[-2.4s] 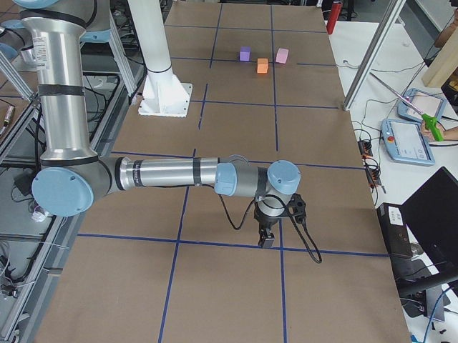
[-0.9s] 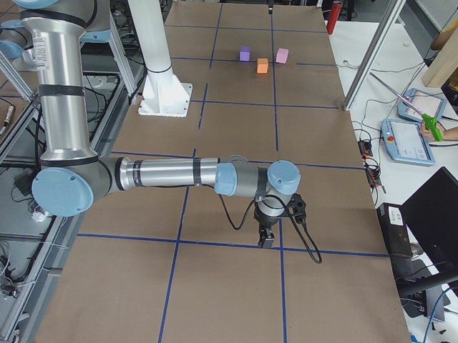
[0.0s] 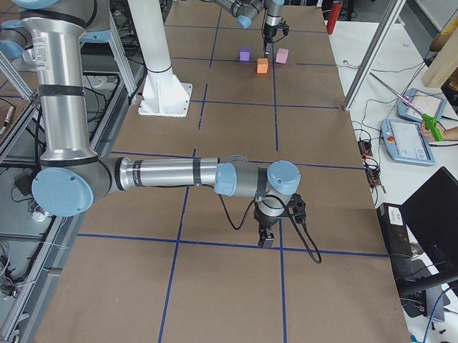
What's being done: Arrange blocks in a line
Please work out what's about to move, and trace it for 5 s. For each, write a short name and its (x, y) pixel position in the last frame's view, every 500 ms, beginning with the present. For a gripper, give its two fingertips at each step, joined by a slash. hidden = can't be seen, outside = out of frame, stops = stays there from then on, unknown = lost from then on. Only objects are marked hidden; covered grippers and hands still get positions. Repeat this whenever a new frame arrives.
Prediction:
robot's left gripper: (261, 54)/(262, 61) (260, 61)/(261, 68) (261, 62)/(262, 69) (261, 61)/(262, 69) (261, 61)/(262, 69) (261, 61)/(262, 69) (261, 61)/(262, 68) (261, 61)/(262, 69) (260, 63)/(261, 70) stops

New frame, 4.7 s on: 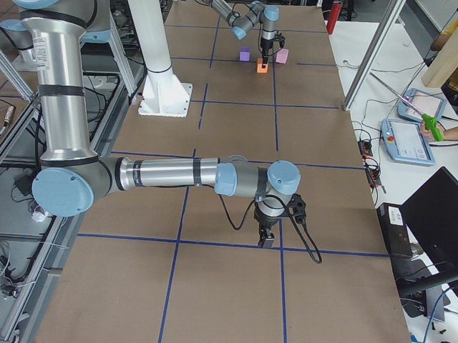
orange block: (263, 66) (264, 62) (265, 50) (265, 33) (266, 38) (265, 47) (264, 50) (263, 53) stops
robot's left gripper: (260, 64)/(260, 71) (262, 62)/(262, 67) (266, 40)/(266, 45) (265, 29)/(265, 34) (265, 36)/(265, 41) (263, 48)/(263, 52) (261, 52)/(260, 56) (261, 53)/(261, 57) (261, 52)/(261, 58) (262, 50)/(262, 56) (268, 28)/(267, 35)

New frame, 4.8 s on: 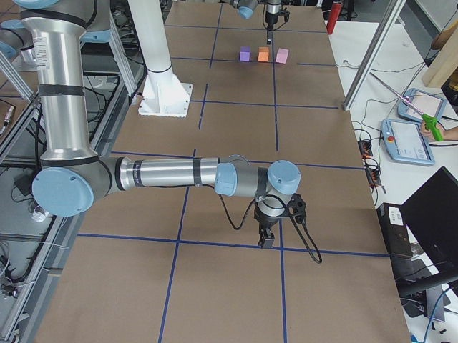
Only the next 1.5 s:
robot's left gripper: (266, 37)/(266, 44) (270, 8)/(268, 15) outside outside

